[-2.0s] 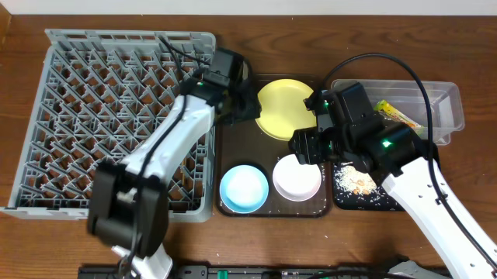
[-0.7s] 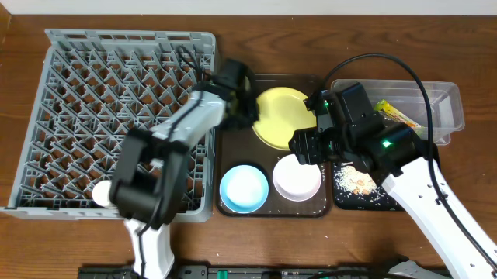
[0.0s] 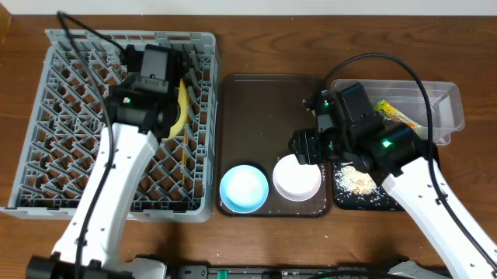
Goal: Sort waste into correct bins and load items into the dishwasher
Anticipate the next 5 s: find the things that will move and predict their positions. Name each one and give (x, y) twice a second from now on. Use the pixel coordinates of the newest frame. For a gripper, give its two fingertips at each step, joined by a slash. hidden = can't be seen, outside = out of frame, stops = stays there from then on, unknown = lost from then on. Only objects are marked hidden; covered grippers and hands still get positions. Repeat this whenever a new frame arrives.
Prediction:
yellow plate: (162, 106) (148, 99) (139, 94) hidden hidden (171, 102) stops
pale pink bowl: (297, 177) (297, 177) (297, 177) (297, 177) (297, 177) (297, 177) (297, 177) (237, 149) (162, 114) (101, 86) (94, 92)
robot's left gripper: (150, 149)/(151, 149) (138, 143)/(139, 144) (134, 138)/(135, 139) (142, 137)/(143, 138) (161, 146)/(181, 157) (237, 189)/(252, 197) (258, 216)/(272, 223) (265, 217)/(266, 217) (177, 168)/(179, 169) (118, 129)/(120, 130) (113, 131)/(114, 132)
robot's right gripper: (290, 144)/(314, 140) (290, 145)/(314, 140) (290, 145)/(314, 140) (291, 146)/(315, 142) (291, 146)/(316, 142) (319, 130)/(347, 137) (325, 135)/(357, 145) stops

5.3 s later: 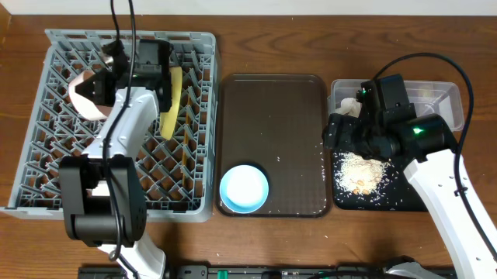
pale pink bowl: (90, 95) (100, 98) (109, 100) (119, 101) (130, 100) (138, 100) stops
light blue bowl: (244, 188) (244, 188) (244, 188) (244, 188) (244, 188) (245, 190) (251, 199) (253, 202) (253, 202) (279, 184) (216, 133)
robot's left gripper: (106, 130)/(107, 131) (116, 130)/(117, 131) (125, 133)/(137, 142) (153, 152)/(175, 159) (219, 199)/(236, 210) (211, 208)/(226, 219) (232, 224)/(243, 230) (226, 214)/(242, 222) (219, 242)/(232, 249) (245, 236)/(246, 237) (209, 185)/(210, 185)

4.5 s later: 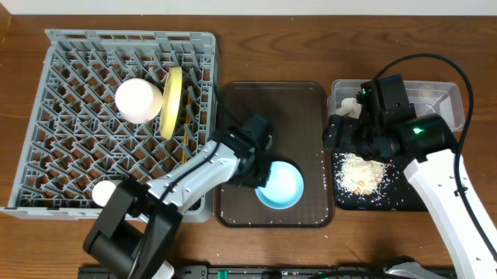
light blue bowl: (279, 184) (216, 133) (97, 108) (74, 111) (85, 118) (96, 117) (92, 121) (108, 120) hidden hidden (134, 120)
robot's left gripper: (245, 236)/(246, 237) (209, 185)/(210, 185) (109, 156)/(111, 156) (100, 150)/(101, 151) (110, 155)/(111, 156) (107, 152)/(108, 153) (104, 153)/(105, 154) (115, 147)/(124, 157) (139, 161)/(164, 170) (186, 191)/(206, 200) (196, 195)/(225, 212)

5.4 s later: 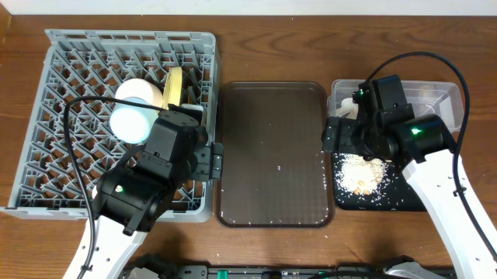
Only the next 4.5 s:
robot's left gripper: (194, 195)/(225, 213) (187, 191)/(221, 210) (163, 179)/(200, 186) (173, 181)/(206, 187) stops
robot's right gripper: (324, 136)/(364, 143) (324, 136)/(364, 143) (324, 136)/(364, 143) (324, 135)/(364, 143) (324, 135)/(364, 143) (331, 132)/(373, 137) (360, 154)/(405, 151) (369, 161)/(411, 164) (366, 157)/(408, 159) (366, 157)/(407, 159)

